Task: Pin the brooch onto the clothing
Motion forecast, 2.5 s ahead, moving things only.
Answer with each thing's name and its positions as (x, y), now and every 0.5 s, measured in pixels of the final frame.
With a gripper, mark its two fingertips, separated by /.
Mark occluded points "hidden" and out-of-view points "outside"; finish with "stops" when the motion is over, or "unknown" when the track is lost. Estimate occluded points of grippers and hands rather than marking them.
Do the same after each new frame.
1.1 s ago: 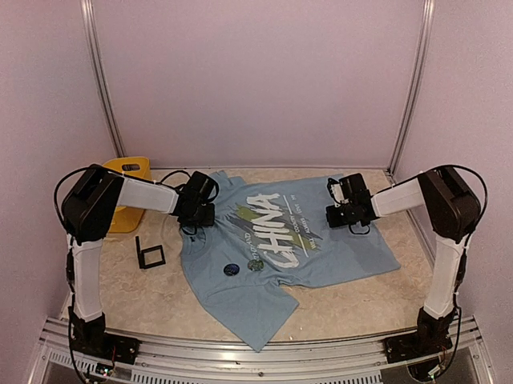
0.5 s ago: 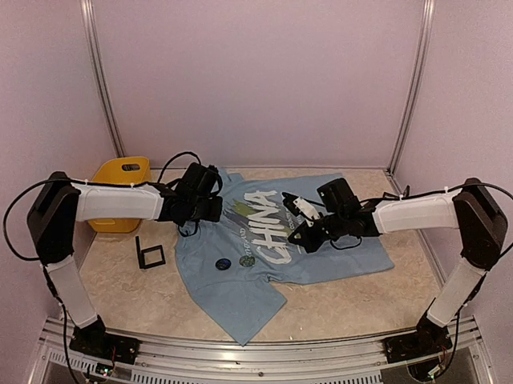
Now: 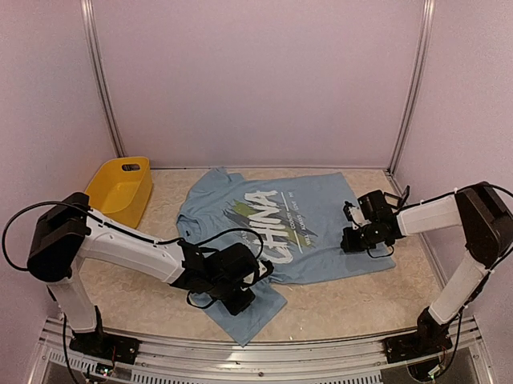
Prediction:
light blue printed T-shirt: (269, 241) (271, 252) (270, 253) (269, 252) (267, 251) (265, 249)
dark blue round brooch: hidden hidden (227, 288) (226, 286) (223, 282) (221, 279)
green round brooch: hidden hidden (252, 284) (249, 282) (246, 279) (243, 275)
robot's left gripper: (247, 300)/(250, 303) (246, 325)/(250, 333) (195, 201)/(204, 201) (192, 199)/(201, 199) (186, 192)/(196, 192) (166, 160)/(187, 159)
robot's right gripper: (341, 245)/(342, 245) (352, 239)/(352, 239) (306, 222)/(306, 222) (255, 312)/(255, 312) (255, 309)/(255, 309) (303, 188)/(310, 182)

